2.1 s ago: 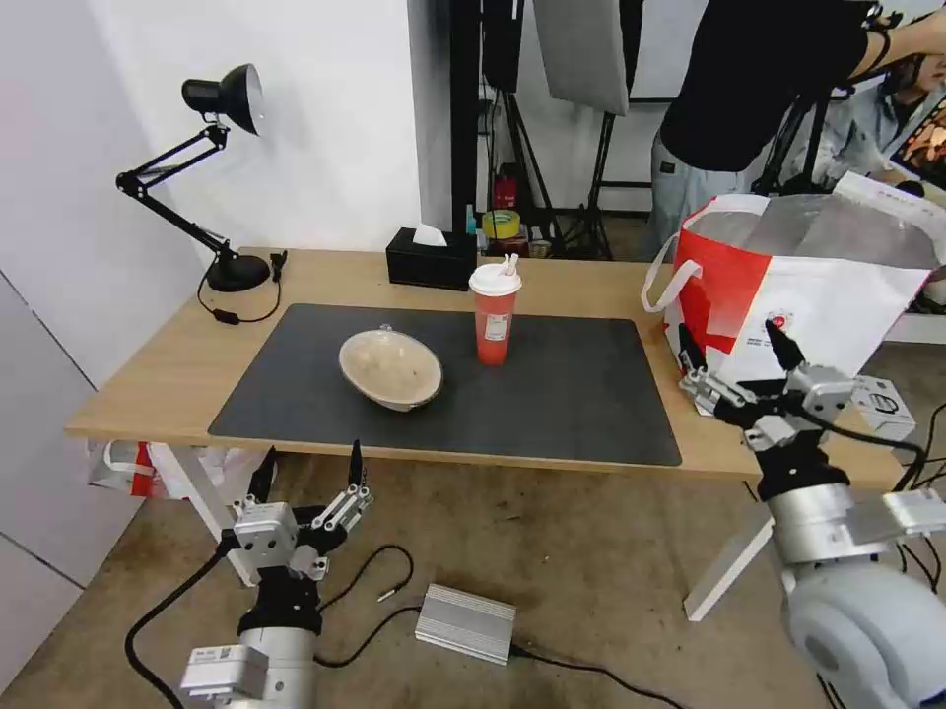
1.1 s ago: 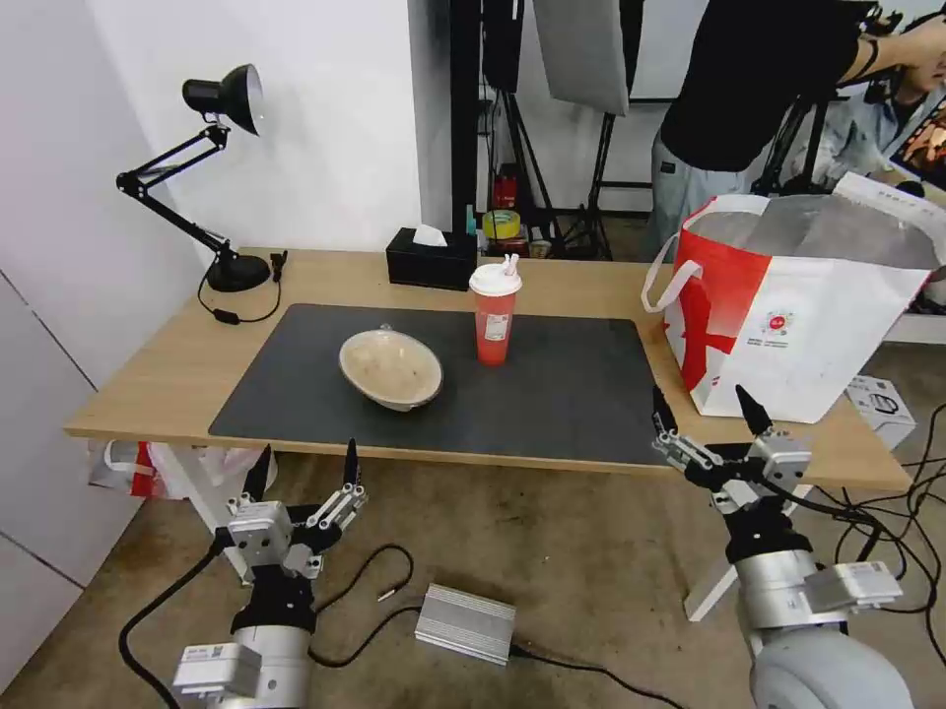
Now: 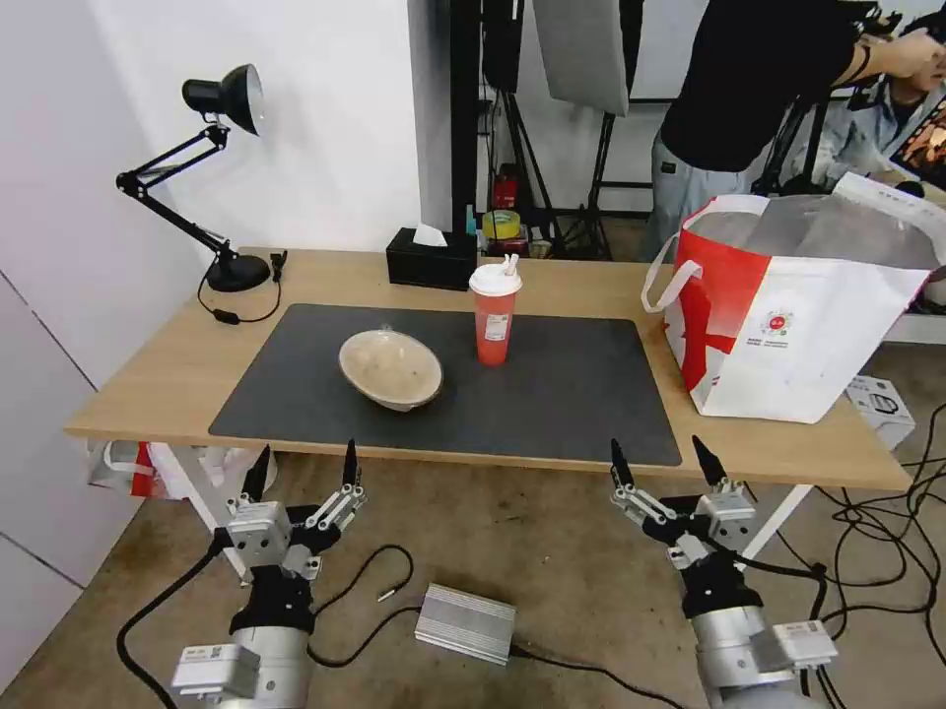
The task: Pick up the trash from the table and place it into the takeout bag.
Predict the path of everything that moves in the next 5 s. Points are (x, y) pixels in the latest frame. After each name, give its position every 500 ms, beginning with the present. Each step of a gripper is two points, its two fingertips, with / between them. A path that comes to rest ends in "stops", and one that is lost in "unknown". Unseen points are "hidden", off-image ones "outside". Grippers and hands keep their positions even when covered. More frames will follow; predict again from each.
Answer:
robot's right gripper: (695, 441)/(615, 445) (683, 456)/(604, 459) (687, 465)/(606, 467) (689, 474)/(608, 472) (695, 479)/(612, 476) (697, 481)/(614, 477) (690, 453)/(605, 457) (689, 415)/(606, 428) (673, 396)/(599, 408) (643, 354)/(576, 371) (619, 346)/(554, 364)

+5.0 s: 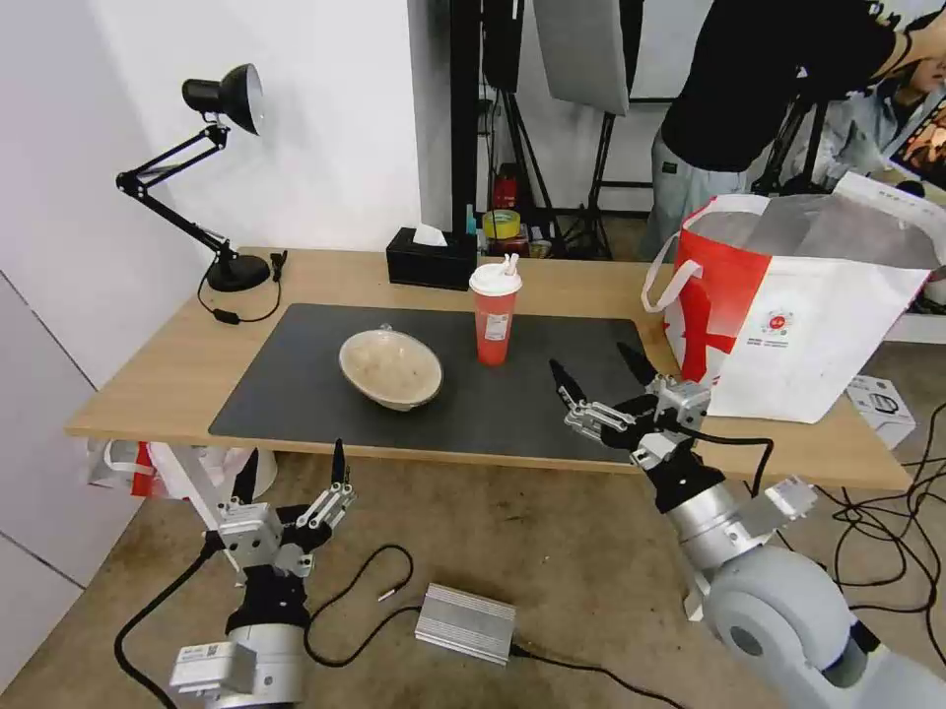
robot's right gripper: (619, 346)/(554, 364) (611, 345)/(548, 364) (601, 329)/(539, 348) (593, 327)/(534, 343) (589, 333)/(533, 348) (583, 333)/(528, 348) (585, 329)/(531, 343) (581, 323)/(528, 336) (568, 314)/(516, 326) (558, 312)/(507, 323) (555, 308)/(504, 319)

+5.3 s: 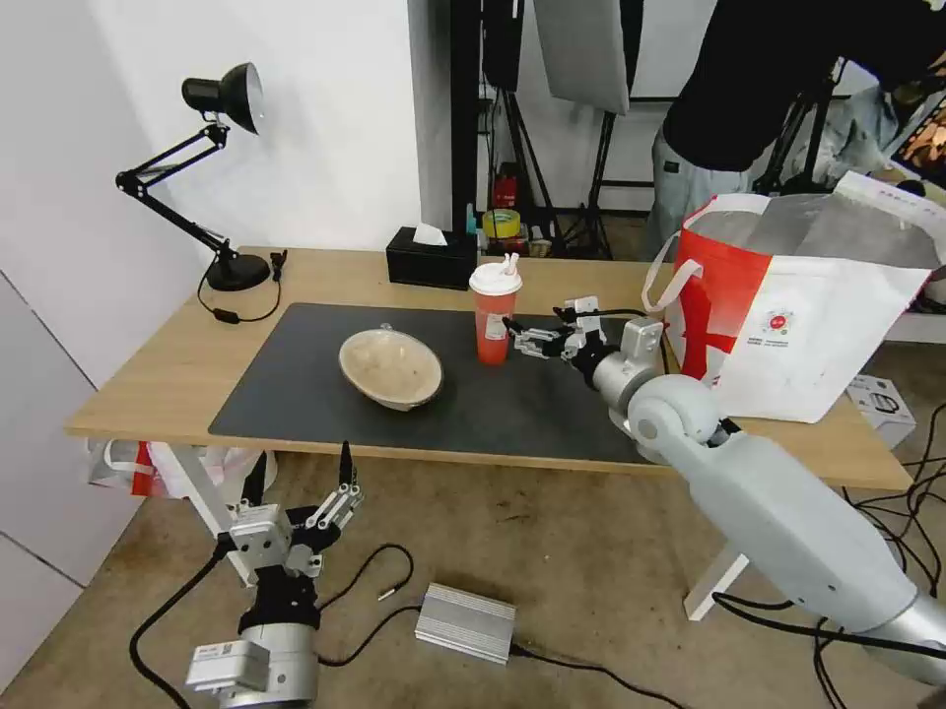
robot's right gripper: (554, 310)/(505, 321) (548, 310)/(500, 321) (541, 307)/(493, 317) (537, 307)/(490, 318) (534, 302)/(488, 314) (529, 300)/(483, 311) (525, 303)/(479, 314) (522, 308)/(477, 320) (523, 307)/(479, 322) (515, 304)/(471, 319) (511, 302)/(468, 317)

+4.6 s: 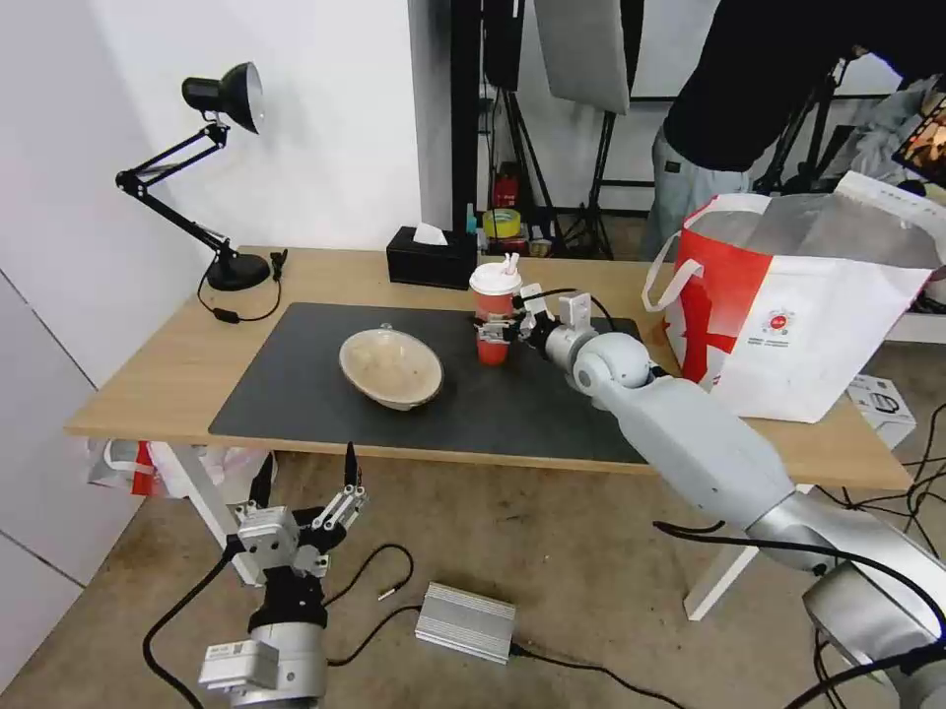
red drink cup with white lid and straw: (494, 313) (494, 313) (495, 312) (498, 307) (506, 300) (526, 278) (547, 267) (569, 248) (597, 219) (617, 199) (636, 187)
robot's right gripper: (514, 303)/(470, 319) (510, 302)/(467, 318) (501, 305)/(475, 314) (493, 306)/(490, 308) (500, 300)/(497, 301) (521, 278)/(519, 279) (542, 267)/(539, 268) (565, 249)/(563, 250) (585, 229)/(582, 230) (605, 203)/(603, 203) (626, 192)/(624, 192)

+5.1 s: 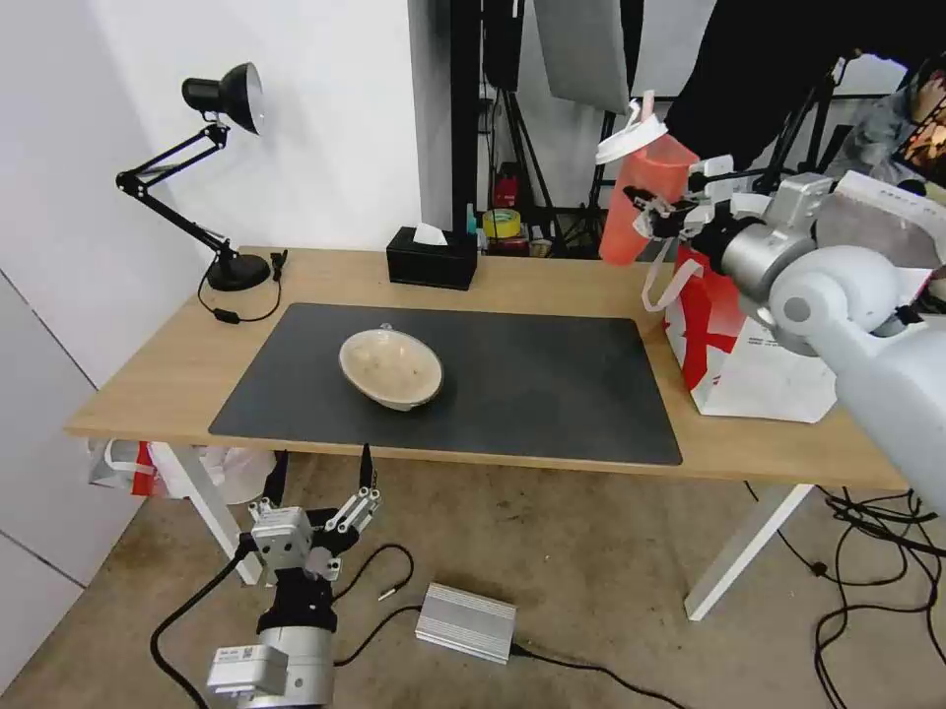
red drink cup with white lid and straw: (640, 185) (670, 170) (699, 157) (725, 155) (751, 154) (756, 155) (765, 152) (766, 175) (756, 192) (745, 208) (731, 220)
robot's right gripper: (632, 188)/(629, 189) (659, 173)/(657, 174) (688, 160)/(685, 161) (716, 159)/(713, 159) (739, 157)/(736, 157) (744, 155)/(741, 155) (754, 155)/(751, 155) (760, 176)/(757, 176) (756, 191)/(753, 191) (734, 210)/(731, 210) (718, 224)/(716, 224)

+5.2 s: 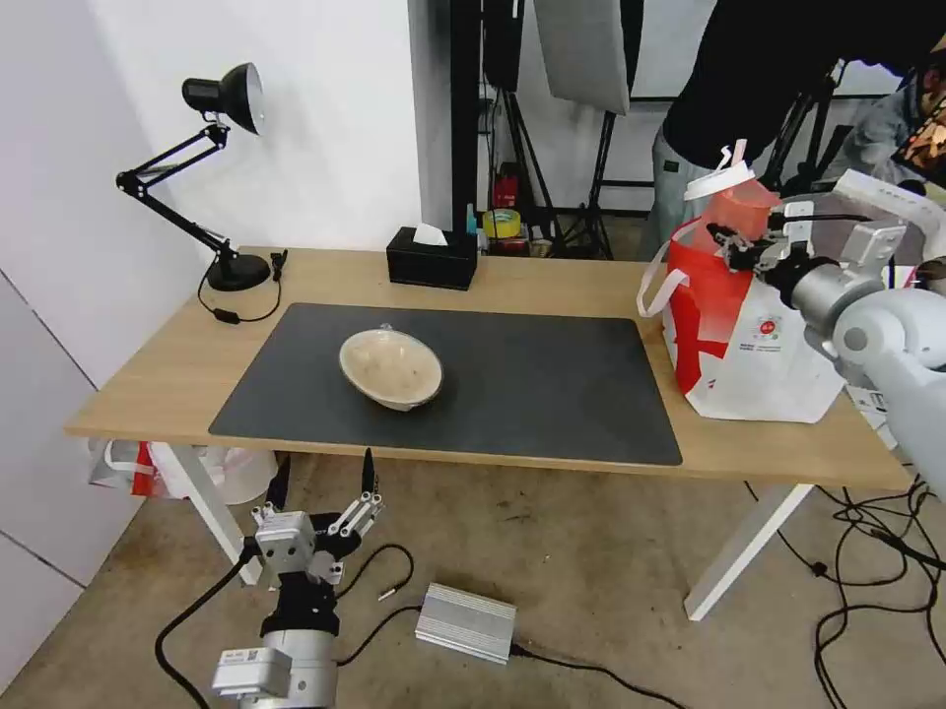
red drink cup with white lid and straw: (726, 225) (723, 220) (717, 218) (715, 218) (709, 215) (703, 212) (698, 209) (693, 208) (686, 211) stops
red and white takeout bag: (783, 298) (781, 297) (779, 295) (778, 294) (773, 292) (770, 290) (768, 289) (764, 288) (759, 287) stops
robot's right gripper: (713, 227)/(711, 227) (712, 222)/(709, 222) (702, 220)/(700, 220) (701, 223)/(699, 223) (699, 220)/(697, 220) (691, 216)/(689, 216) (685, 213)/(683, 213) (681, 213)/(679, 213) (674, 217)/(673, 217) (668, 217)/(666, 217) (681, 219)/(679, 219)

